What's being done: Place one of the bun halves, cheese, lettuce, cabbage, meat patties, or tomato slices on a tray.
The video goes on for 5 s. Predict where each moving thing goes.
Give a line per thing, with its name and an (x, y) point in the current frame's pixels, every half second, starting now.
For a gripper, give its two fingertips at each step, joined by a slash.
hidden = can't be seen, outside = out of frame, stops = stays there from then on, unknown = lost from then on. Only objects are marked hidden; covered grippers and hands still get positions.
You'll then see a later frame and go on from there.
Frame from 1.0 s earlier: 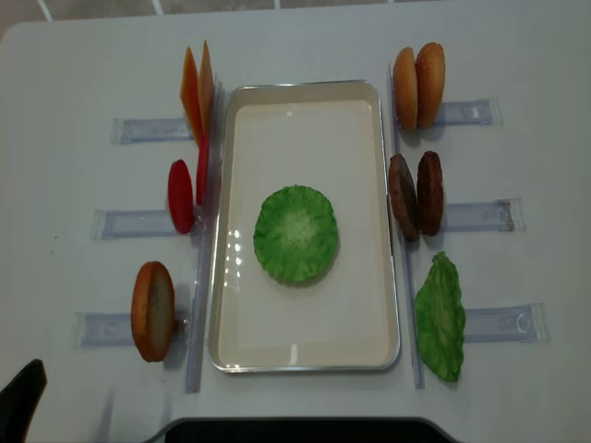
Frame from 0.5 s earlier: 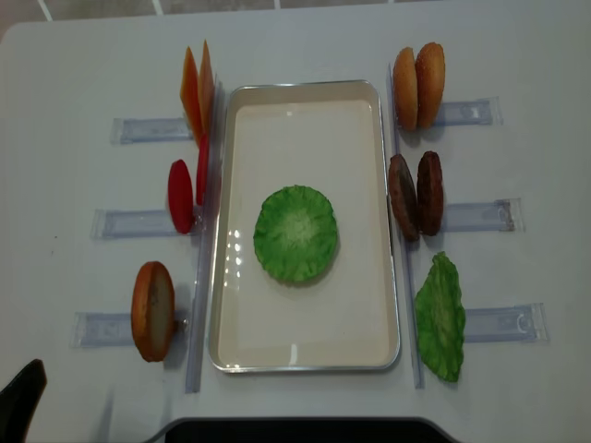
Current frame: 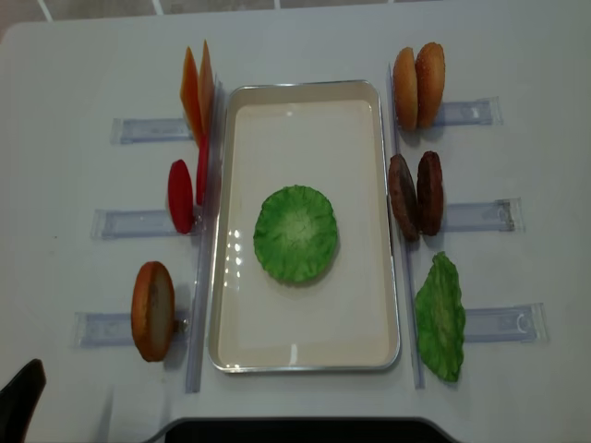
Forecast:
red tomato slice: (202, 170) (202, 170) (202, 170) (202, 170) (202, 170) (203, 170) (212, 175) (243, 191) (274, 208) (294, 215) (298, 211)
black robot gripper: (0, 367)/(38, 361) (37, 253)/(81, 248) (73, 139)/(124, 134) (114, 128)/(164, 124) (156, 150)/(203, 147) (192, 168)/(228, 166) (206, 174)/(215, 174) (235, 193)/(243, 190) (264, 211)/(271, 206) (283, 220)/(289, 214) (287, 217)/(295, 210)

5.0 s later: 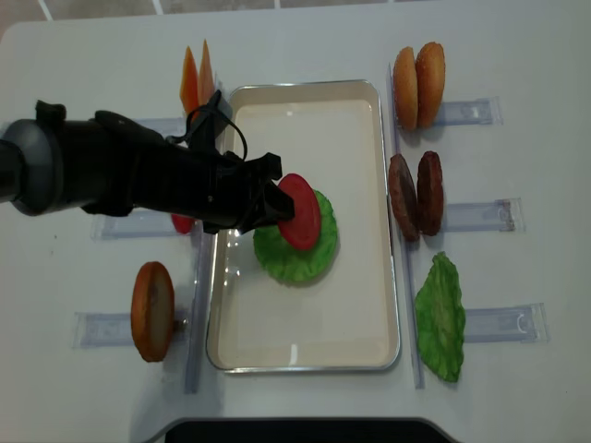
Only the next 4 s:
red tomato slice: (298, 211) (294, 216) (289, 228) (287, 234) stops
black robot gripper: (287, 217)/(295, 210) (277, 226)/(299, 209) (264, 245)/(292, 226) (215, 211)/(246, 200) (143, 136)/(181, 134) (63, 152)/(96, 141) (39, 277)/(54, 244) (39, 388)/(44, 353) outside

